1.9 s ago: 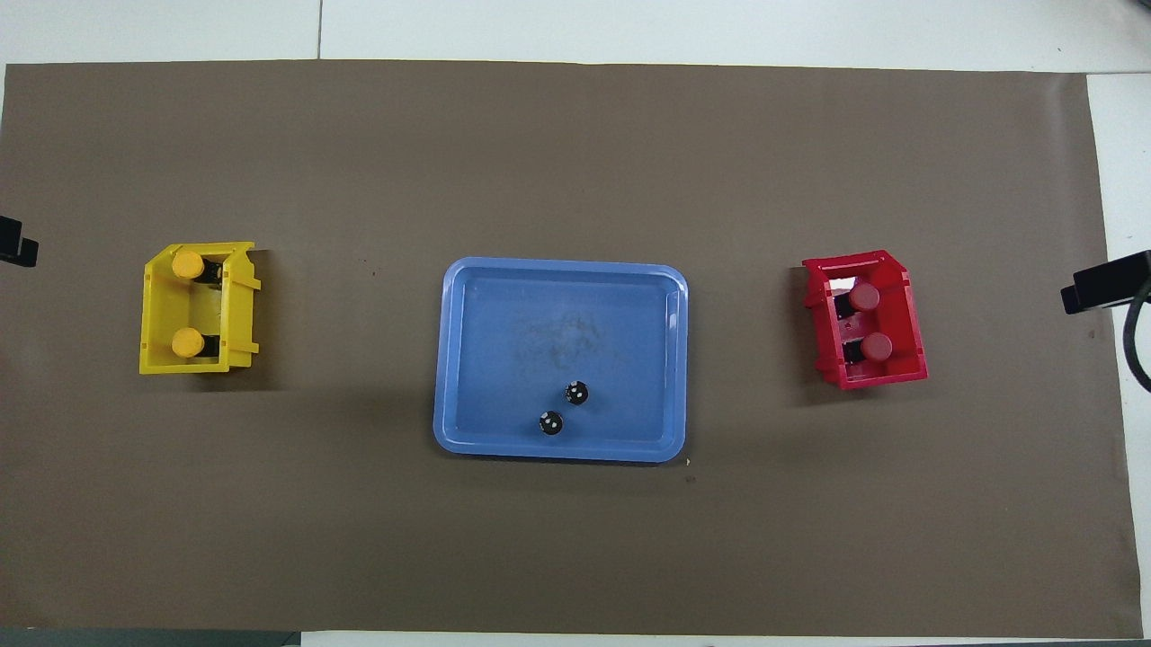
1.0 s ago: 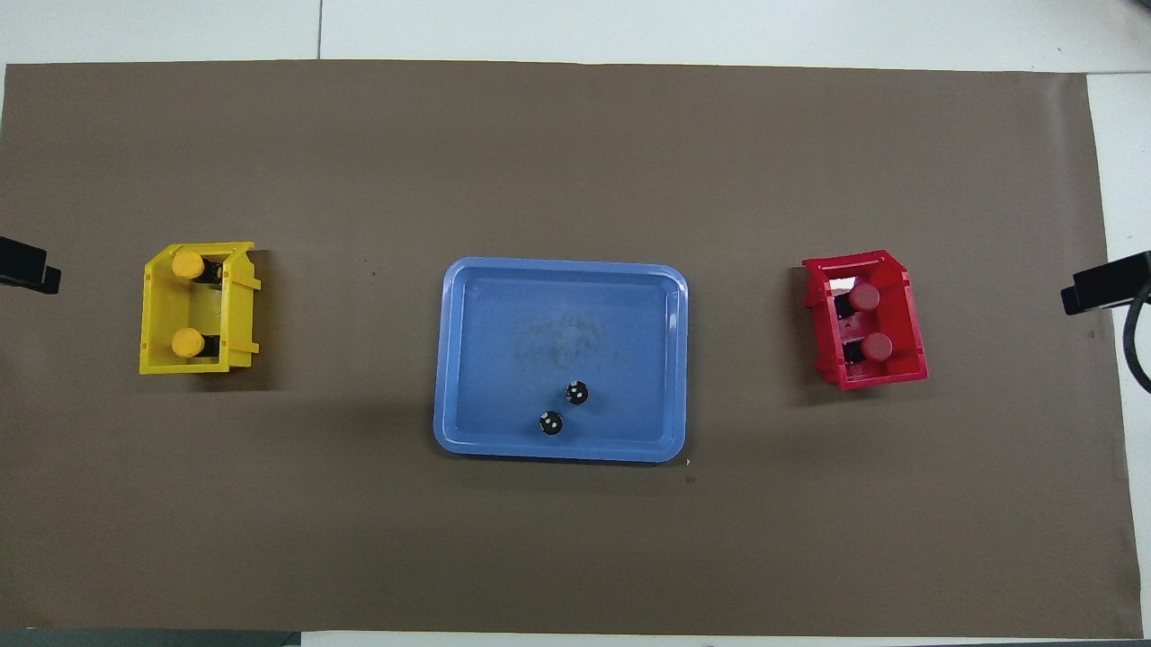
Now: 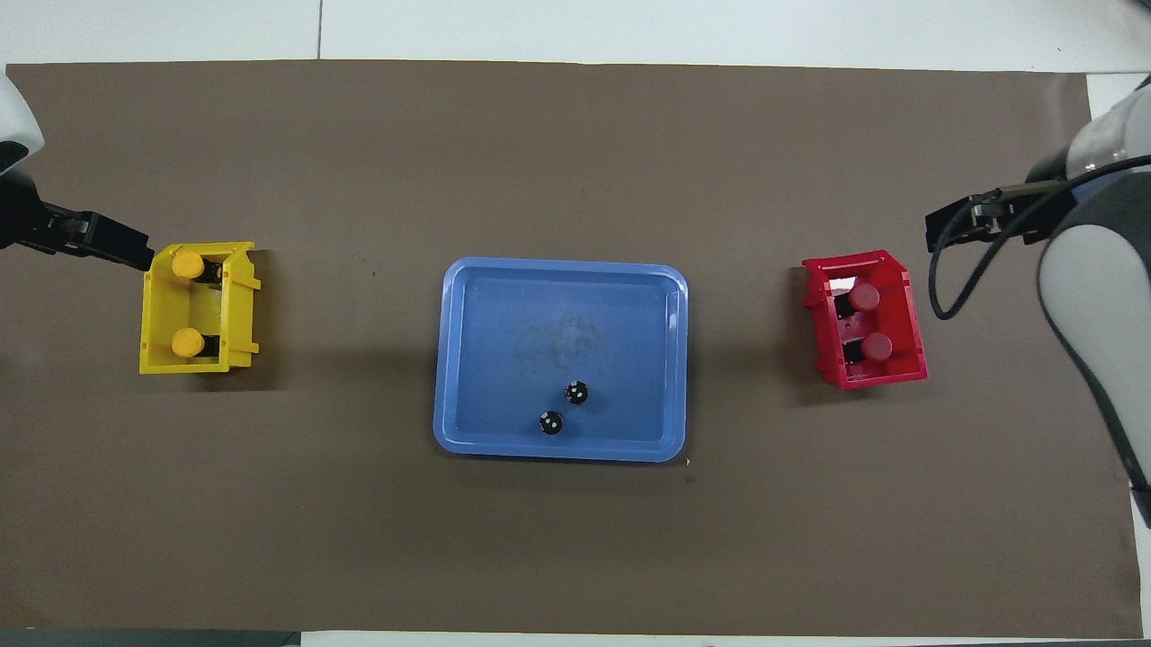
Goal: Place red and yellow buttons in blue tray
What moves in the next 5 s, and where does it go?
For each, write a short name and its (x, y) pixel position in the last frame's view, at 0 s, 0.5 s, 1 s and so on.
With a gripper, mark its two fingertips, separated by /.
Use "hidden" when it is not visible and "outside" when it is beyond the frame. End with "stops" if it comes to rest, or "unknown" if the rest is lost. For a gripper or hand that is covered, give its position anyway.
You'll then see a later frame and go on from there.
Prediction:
red push button: (860, 298) (860, 298) (860, 298) (860, 298) (860, 298) hidden hidden hidden (590, 325) stops
robot's left gripper: (140, 258)/(51, 243) (135, 260)/(46, 246) (120, 259)/(28, 245) (118, 259)/(25, 245) (117, 255)/(23, 240) (157, 221)/(65, 220) (294, 244)/(213, 254) (199, 246)/(129, 250) (196, 238)/(147, 239) (202, 247)/(154, 248) (200, 257)/(171, 257)
robot's right gripper: (1020, 231)/(931, 239) (919, 246)/(852, 250) (891, 278)/(840, 282) (884, 289)/(838, 293) (873, 293)/(845, 296) (890, 259)/(858, 264) (673, 273)/(641, 272) (599, 312)/(570, 310) (617, 319)/(566, 316) (793, 263)/(722, 265) (916, 293)/(854, 302)

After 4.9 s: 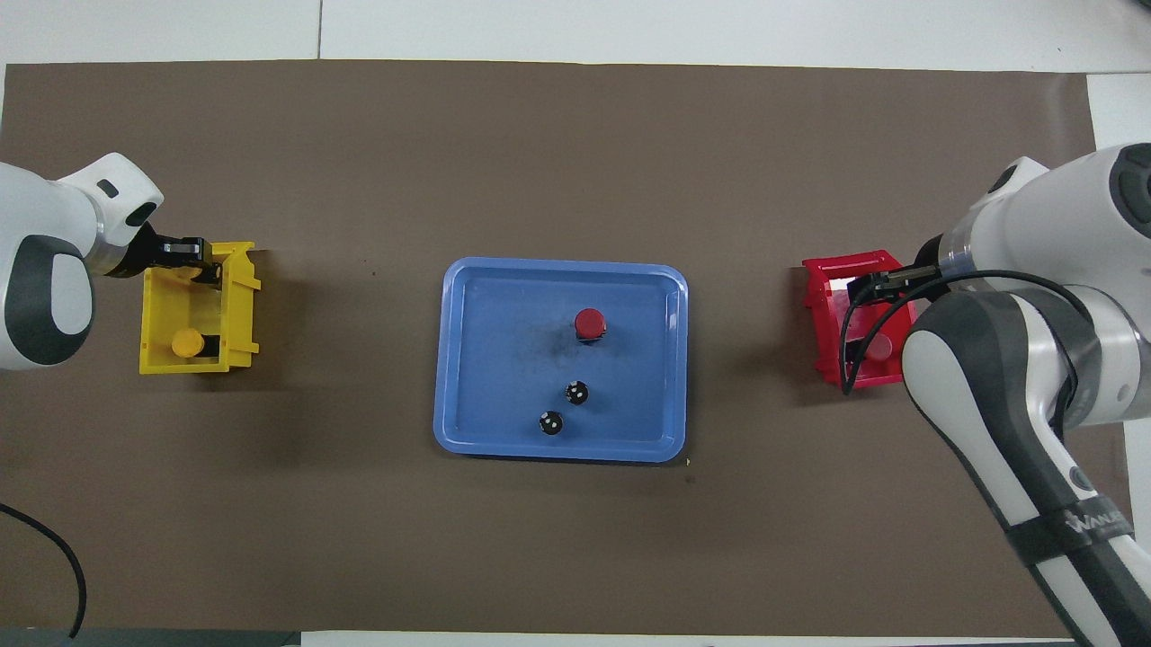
red push button: (870, 347) (870, 347) (870, 347) (870, 347) (870, 347) hidden (709, 297) hidden hidden (640, 325) (640, 325)
yellow push button: (194, 268) (256, 252) (288, 244) hidden hidden (518, 331) stops
robot's left gripper: (203, 258)/(170, 258) (150, 225)/(115, 225) (436, 282)/(404, 287) (513, 320)/(484, 326) (525, 317)/(498, 324) (495, 309)/(424, 319) (246, 278)/(165, 278) (140, 290)/(68, 288) (174, 327)/(118, 325) (203, 339)/(150, 336) (200, 335)/(170, 335)
robot's right gripper: (922, 289)/(857, 298) (900, 312)/(850, 318) (890, 328)/(846, 334) (888, 337)/(849, 344) (892, 336)/(864, 342) (905, 292)/(874, 300) (724, 288)/(692, 290) (671, 310)/(642, 310) (665, 321)/(630, 322) (793, 280)/(716, 276) (1040, 269)/(941, 258)

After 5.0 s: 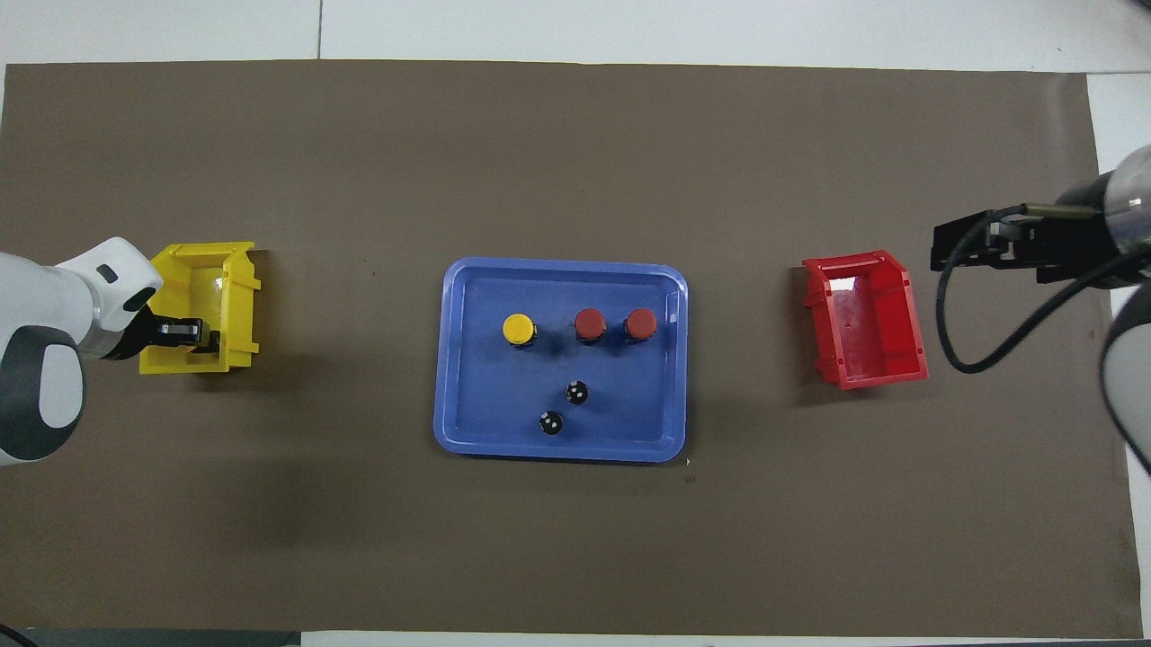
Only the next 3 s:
yellow push button: (194, 343) (194, 288) hidden hidden hidden hidden (468, 331)
robot's left gripper: (200, 335)/(170, 335) (180, 275)/(142, 279) (438, 319)/(406, 325) (479, 327)/(450, 332) (475, 323)/(442, 328) (473, 319)/(404, 330) (378, 293)/(299, 298)
robot's right gripper: (1040, 269)/(941, 258) (1105, 271)/(1000, 262) (1094, 271)/(990, 269) (1092, 272)/(988, 270) (1090, 274)/(987, 275) outside/(1055, 272) outside/(1059, 274)

